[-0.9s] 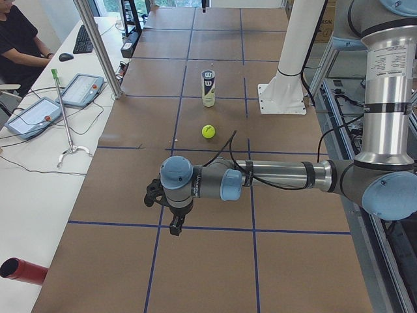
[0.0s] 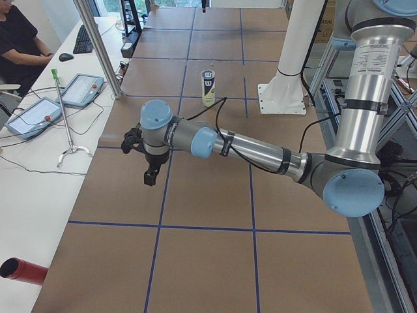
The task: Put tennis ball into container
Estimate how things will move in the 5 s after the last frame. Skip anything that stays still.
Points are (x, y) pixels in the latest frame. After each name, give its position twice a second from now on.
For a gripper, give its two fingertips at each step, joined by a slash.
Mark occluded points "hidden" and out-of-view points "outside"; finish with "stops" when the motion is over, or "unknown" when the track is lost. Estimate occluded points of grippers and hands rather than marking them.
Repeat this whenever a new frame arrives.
yellow tennis ball: hidden (208, 132) (208, 132) (208, 132) (208, 132) (208, 132) (208, 132) (208, 132) (208, 132) (202, 121) (197, 93)
black robot gripper: (149, 185)/(152, 179) (160, 147)/(163, 143) (172, 136)/(174, 132) (184, 127)/(185, 123) (197, 131)/(198, 126) (204, 133)/(204, 128) (208, 135)/(208, 129) (208, 136)/(208, 129) (208, 136)/(208, 130) (202, 126)/(202, 119) (198, 98)/(198, 92)

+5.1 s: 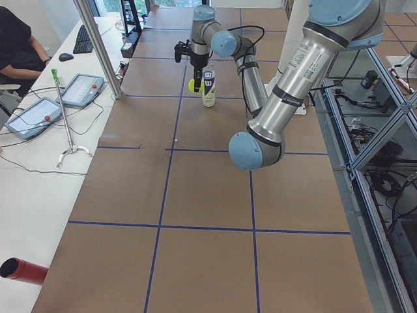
yellow tennis ball: (195, 85) (200, 78) (204, 71) (208, 65) (208, 70) (208, 76) stops
black robot gripper: (197, 91)/(197, 85) (201, 83)/(201, 78) (205, 76)/(205, 71) (209, 69)/(209, 65) (209, 72)/(209, 67) (209, 74)/(209, 70) (186, 96)/(187, 91) (161, 120)/(163, 115) (153, 159)/(156, 154) (167, 218)/(170, 211) (174, 233)/(177, 226)

